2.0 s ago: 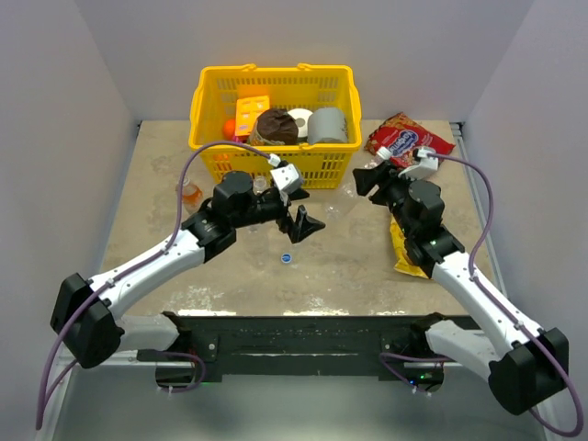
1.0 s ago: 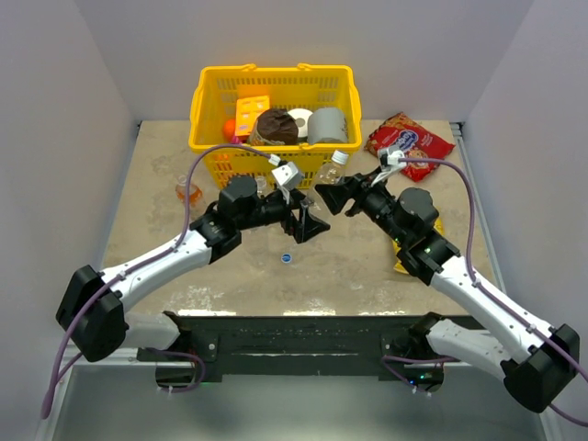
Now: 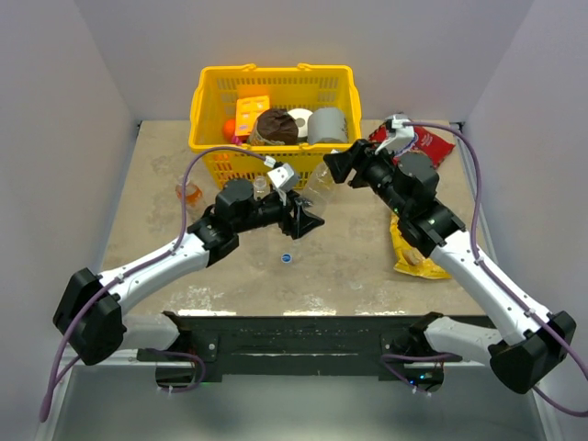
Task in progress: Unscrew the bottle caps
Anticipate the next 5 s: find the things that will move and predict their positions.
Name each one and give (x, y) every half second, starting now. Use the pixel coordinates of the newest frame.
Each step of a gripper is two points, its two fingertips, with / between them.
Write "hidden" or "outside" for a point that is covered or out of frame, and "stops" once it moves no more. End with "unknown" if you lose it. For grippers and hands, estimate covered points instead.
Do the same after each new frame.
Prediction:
clear plastic bottle: (316, 191) (317, 190) (316, 198) (314, 211) (313, 222) (314, 219) (313, 206) (311, 200) (310, 200) (310, 200) (312, 218)
blue and white bottle cap: (335, 155) hidden hidden (323, 174) (323, 179) (324, 181) (322, 173) (319, 169) (318, 166) (318, 166) (317, 181)
robot's left gripper: (312, 204)/(324, 220) (312, 204)/(323, 220) (311, 204)/(323, 220) (316, 209)/(323, 227) (324, 241)/(320, 260) (323, 228)/(325, 248) (311, 208)/(322, 226) (307, 208)/(319, 225) (307, 207)/(319, 224) (306, 207)/(319, 224) (317, 219)/(324, 238)
robot's right gripper: (326, 156)/(345, 154) (330, 151)/(344, 149) (331, 152)/(337, 151) (327, 157)/(330, 153) (321, 188)/(319, 179) (321, 185)/(324, 167) (333, 157)/(354, 145) (320, 157)/(340, 151) (313, 162)/(329, 155) (315, 163)/(321, 160) (314, 172)/(317, 167)

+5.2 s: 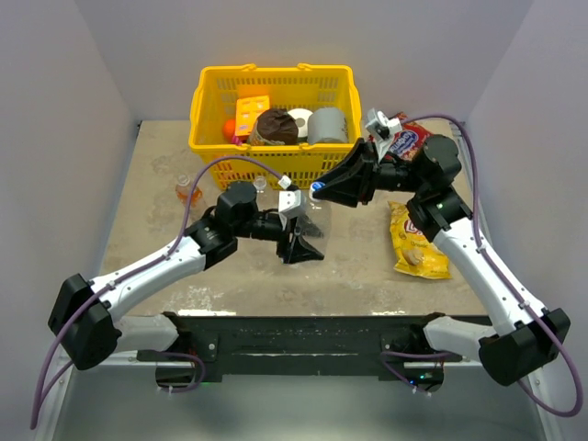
clear plastic bottle: (313, 228) (314, 250) (312, 222) (310, 210) (311, 206) (311, 207) (313, 224) (313, 248) (314, 220) (313, 209) (313, 208)
blue and white bottle cap: (317, 189) (322, 208) (313, 186) (313, 174) (315, 170) (314, 170) (316, 189) (320, 207) (319, 185) (318, 173) (318, 171)
robot's left gripper: (324, 236)/(325, 256) (327, 261)/(319, 280) (327, 229)/(327, 250) (316, 211)/(324, 229) (316, 212)/(325, 229) (316, 214)/(324, 232) (325, 234)/(325, 254) (328, 259)/(318, 278) (329, 228)/(329, 249) (320, 216)/(328, 233) (319, 215)/(327, 232)
robot's right gripper: (314, 191)/(314, 183) (321, 214)/(317, 205) (319, 195)/(325, 169) (310, 175)/(325, 159) (307, 173)/(319, 162) (308, 172)/(313, 165) (311, 195)/(311, 185) (319, 216)/(314, 205) (317, 188)/(328, 163) (315, 172)/(330, 159) (308, 175)/(322, 163)

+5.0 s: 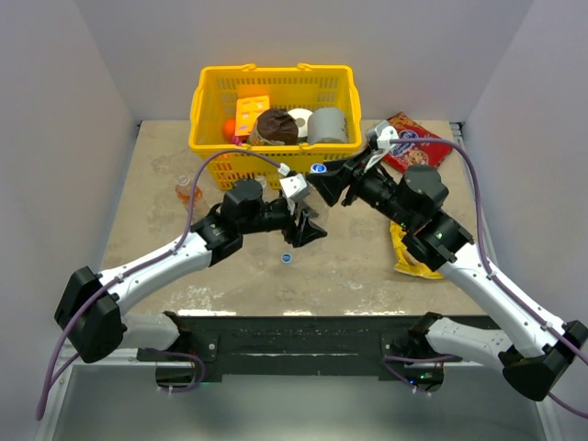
clear plastic bottle: (313, 208) (312, 209) (314, 226) (315, 240) (312, 214) (311, 209) (310, 205) (310, 203) (310, 203) (310, 211) (312, 237)
blue and white bottle cap: (318, 171) (316, 172) (318, 189) (320, 203) (316, 180) (316, 174) (315, 169) (315, 167) (313, 167) (312, 175) (315, 201)
robot's left gripper: (319, 215)/(327, 232) (319, 216)/(326, 234) (326, 235)/(325, 255) (329, 250)/(323, 271) (323, 219)/(327, 239) (316, 209)/(324, 228) (313, 208)/(323, 226) (315, 208)/(324, 225) (315, 208)/(324, 225) (317, 211)/(325, 230) (325, 243)/(322, 264)
robot's right gripper: (308, 175)/(322, 163) (309, 174)/(316, 167) (314, 195)/(314, 185) (322, 218)/(316, 200) (326, 198)/(332, 168) (309, 176)/(326, 157) (306, 179)/(321, 162) (306, 178)/(320, 162) (304, 175)/(316, 161) (307, 172)/(313, 165) (316, 205)/(314, 194)

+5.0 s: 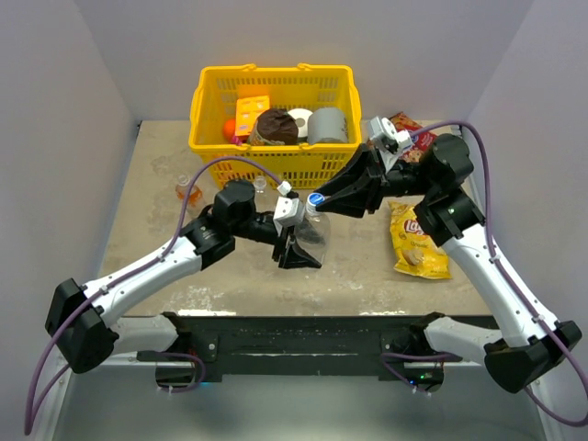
clear plastic bottle: (312, 236) (313, 233) (312, 210) (312, 207) (314, 218) (316, 239) (317, 216) (315, 209) (315, 209) (318, 235) (321, 250)
blue and white bottle cap: (315, 200) (317, 198) (315, 177) (316, 173) (317, 184) (321, 205) (321, 185) (320, 174) (320, 173) (322, 194) (328, 191)
robot's left gripper: (325, 243)/(322, 264) (326, 237)/(324, 259) (318, 213)/(325, 233) (316, 211)/(324, 229) (324, 226)/(326, 246) (329, 254)/(321, 275) (325, 221)/(329, 242) (321, 215)/(328, 234) (321, 215)/(328, 233) (331, 245)/(326, 265) (336, 267)/(323, 285)
robot's right gripper: (316, 205)/(314, 194) (321, 211)/(318, 183) (321, 179)/(333, 160) (311, 178)/(321, 165) (315, 187)/(317, 178) (323, 217)/(319, 203) (330, 182)/(340, 160) (311, 179)/(323, 163) (313, 174)/(319, 167) (315, 201)/(312, 191) (327, 201)/(320, 188)

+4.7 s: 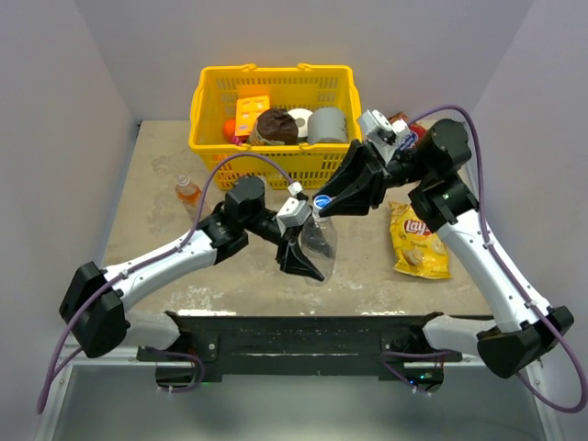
clear plastic bottle: (319, 246) (317, 238) (302, 189) (301, 184) (301, 184) (304, 186) (316, 204) (319, 210) (320, 212) (319, 211) (324, 202)
blue and white bottle cap: (322, 202) (329, 188) hidden hidden hidden hidden (337, 217) stops
robot's left gripper: (335, 259)/(324, 278) (335, 246)/(329, 266) (308, 193)/(317, 213) (304, 190)/(315, 208) (302, 191)/(314, 208) (305, 194)/(316, 212) (319, 219)/(325, 237) (325, 226)/(328, 245) (326, 227)/(329, 246) (326, 227)/(329, 245) (320, 209)/(328, 239)
robot's right gripper: (320, 209)/(315, 197) (331, 158)/(331, 146) (350, 183)/(358, 182) (336, 217)/(344, 217) (332, 214)/(345, 214) (335, 207)/(354, 207) (337, 156)/(355, 147) (323, 184)/(332, 169) (323, 193)/(327, 180) (323, 190)/(326, 183) (335, 181)/(341, 174)

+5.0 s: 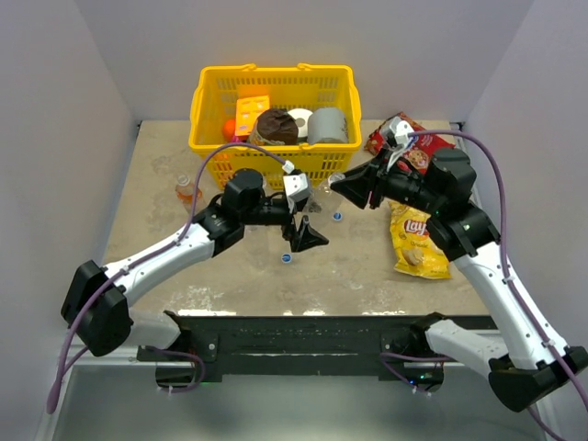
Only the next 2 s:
robot's left gripper: (321, 210)/(328, 240) (304, 187)/(318, 216) (220, 133)/(254, 148) (201, 138)/(236, 145) (200, 138)/(235, 145)
robot's right gripper: (334, 182)/(340, 175) (346, 178)/(355, 172) (323, 187)/(331, 183) (314, 184)/(323, 180) (311, 182)/(325, 176)

